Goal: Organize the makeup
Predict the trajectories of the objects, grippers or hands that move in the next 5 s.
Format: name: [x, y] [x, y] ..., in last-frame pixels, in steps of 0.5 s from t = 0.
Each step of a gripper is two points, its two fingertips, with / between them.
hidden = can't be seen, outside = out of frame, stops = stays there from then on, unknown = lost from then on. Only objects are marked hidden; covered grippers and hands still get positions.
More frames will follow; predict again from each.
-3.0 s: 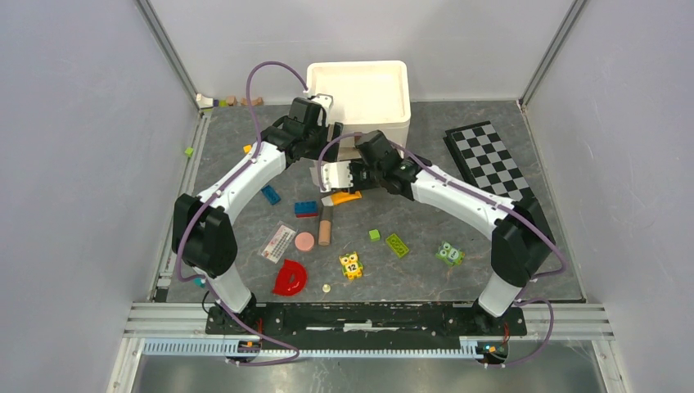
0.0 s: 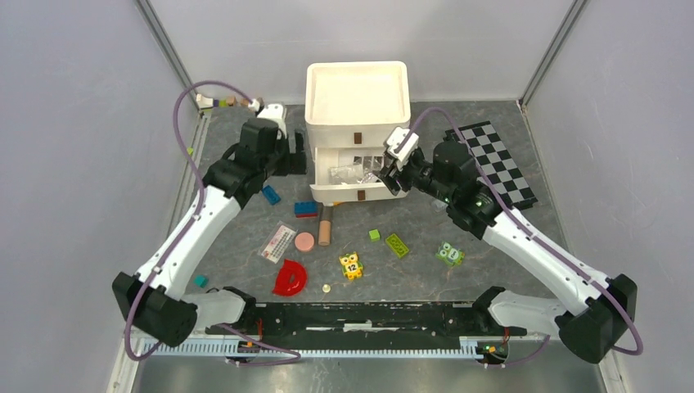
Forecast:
false eyelash package: [278, 242] [278, 242] [279, 242] [280, 243] [281, 240] [281, 228] hidden hidden hidden [361, 169] [361, 169]
robot's left gripper: [274, 159]/[306, 159] [259, 237]/[290, 232] [261, 240]/[290, 233] [266, 241]/[295, 234] [272, 245]/[295, 238] [270, 230]/[292, 223] [285, 153]/[309, 157] [352, 160]/[362, 182] [360, 153]/[365, 175] [359, 151]/[364, 172] [360, 161]/[364, 181]
robot's right gripper: [374, 171]/[386, 152] [384, 199]/[399, 181] [386, 207]/[401, 188] [385, 210]/[400, 191] [384, 212]/[399, 192] [385, 212]/[400, 192] [405, 196]/[427, 178] [412, 199]/[434, 181] [418, 206]/[440, 188] [432, 209]/[457, 191] [432, 213]/[456, 195]

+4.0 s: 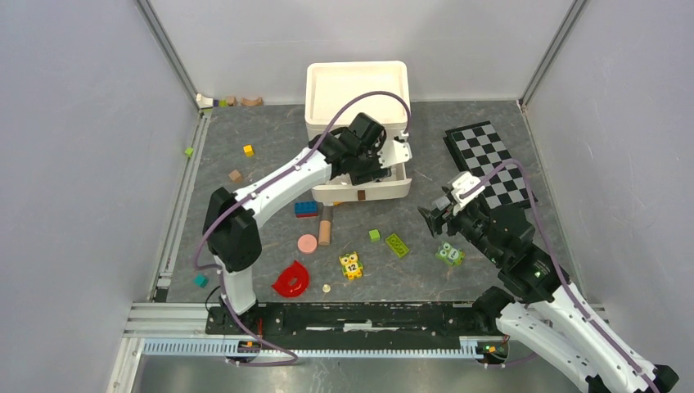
robot's left gripper: [360, 153]/[365, 176] [359, 151]/[364, 172] [360, 161]/[364, 181] [361, 156]/[366, 181] [357, 127]/[369, 156] [284, 180]/[315, 193] [247, 203]/[280, 201] stops
robot's right gripper: [418, 206]/[440, 188] [432, 209]/[457, 191] [432, 213]/[456, 195] [430, 213]/[454, 195] [428, 206]/[452, 191] [389, 205]/[409, 196] [364, 204]/[385, 200] [357, 193]/[376, 193] [360, 193]/[364, 193] [354, 192]/[363, 192] [351, 193]/[359, 193]

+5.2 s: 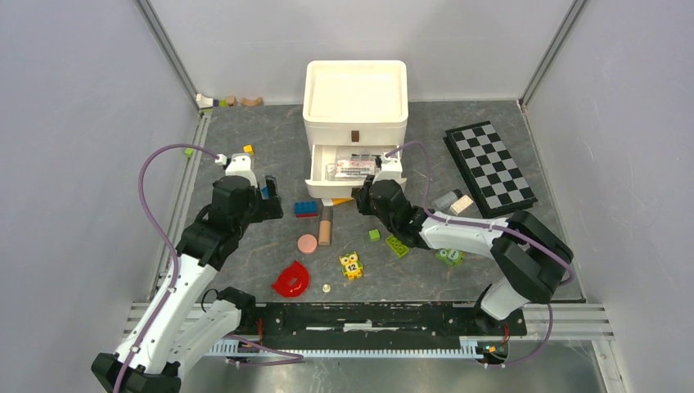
white drawer with brown tab: [356, 172] [354, 171] [352, 169] [352, 167] [354, 161] [355, 160] [355, 160] [356, 159] [356, 154] stops
false eyelash package: [356, 168] [354, 167] [353, 166] [353, 163] [353, 155] [354, 153] [354, 153] hidden hidden hidden hidden
robot's right gripper: [356, 193]/[358, 193] [356, 187]/[356, 187] [351, 171]/[351, 171] [353, 157]/[353, 157] [356, 145]/[356, 145] [350, 149]/[350, 149] [352, 161]/[352, 161] [354, 159]/[354, 159] [356, 151]/[356, 151] [358, 147]/[359, 146] [356, 148]/[372, 146]

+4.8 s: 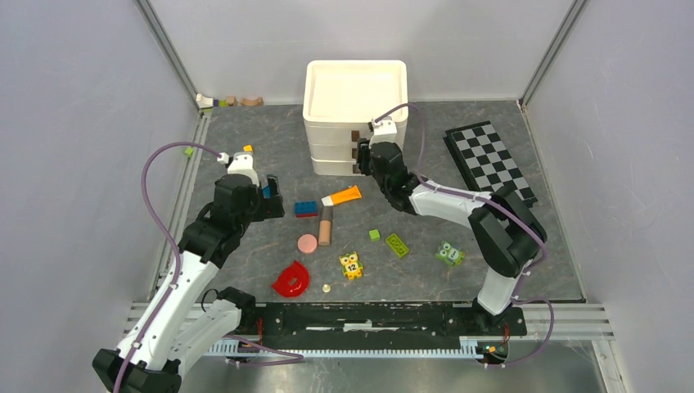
robot's right gripper: [357, 152]/[371, 151] [352, 139]/[369, 139] [349, 138]/[364, 138] [357, 157]/[371, 156] [358, 163]/[371, 164] [353, 162]/[365, 165] [355, 164]/[357, 164] [358, 167]/[358, 167] [359, 178]/[359, 178] [349, 168]/[362, 169] [352, 169]/[364, 171]

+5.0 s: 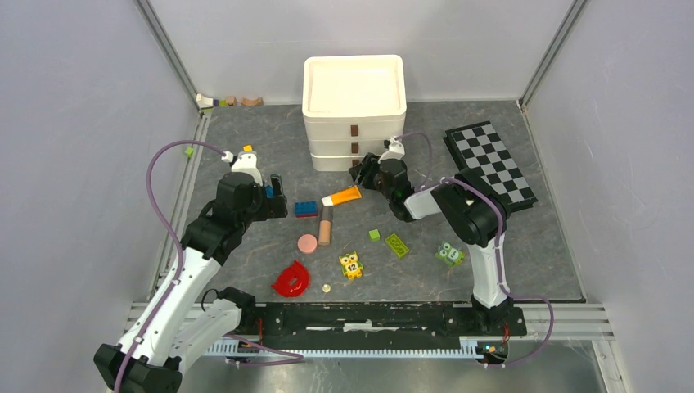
white drawer with brown tab: [355, 163] [355, 163] [355, 163] [356, 167] [357, 173] [359, 180] stops
orange tube with white cap: [342, 198] [342, 198] [342, 198] [342, 198] [342, 201] [343, 210] [344, 213] [344, 213] [344, 214] [344, 215] [347, 222]
beige foundation tube with gray cap: [325, 226] [325, 226] [325, 226] [325, 226] [325, 228] [325, 234] [324, 236] stops
robot's right gripper: [352, 168]/[364, 171] [351, 167]/[361, 168] [356, 165]/[356, 165] [358, 171]/[358, 171] [358, 189]/[358, 189] [362, 205]/[362, 205] [361, 215]/[370, 212] [347, 214]/[356, 202] [341, 224]/[346, 205] [336, 222]/[341, 204] [334, 226]/[336, 215]

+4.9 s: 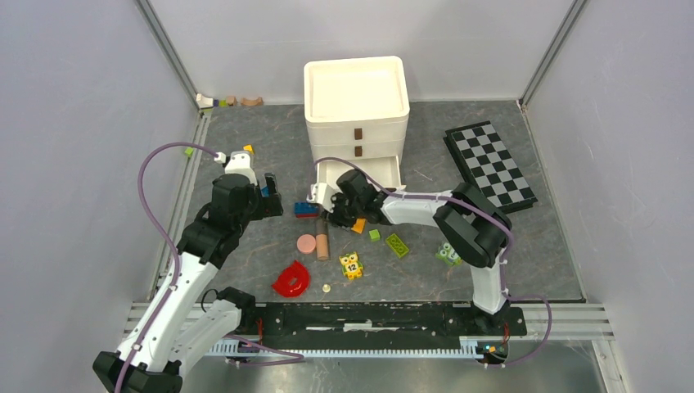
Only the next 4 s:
orange tube with white cap: [346, 220] [350, 227] [350, 228] [351, 221] [349, 210] hidden [354, 175] stops
robot's right gripper: [333, 225]/[335, 214] [341, 233]/[345, 218] [344, 232]/[346, 224] [348, 232]/[350, 228] [337, 197]/[338, 193] [342, 174]/[343, 169] [349, 178]/[349, 174] [347, 183]/[348, 173] [344, 182]/[348, 168]

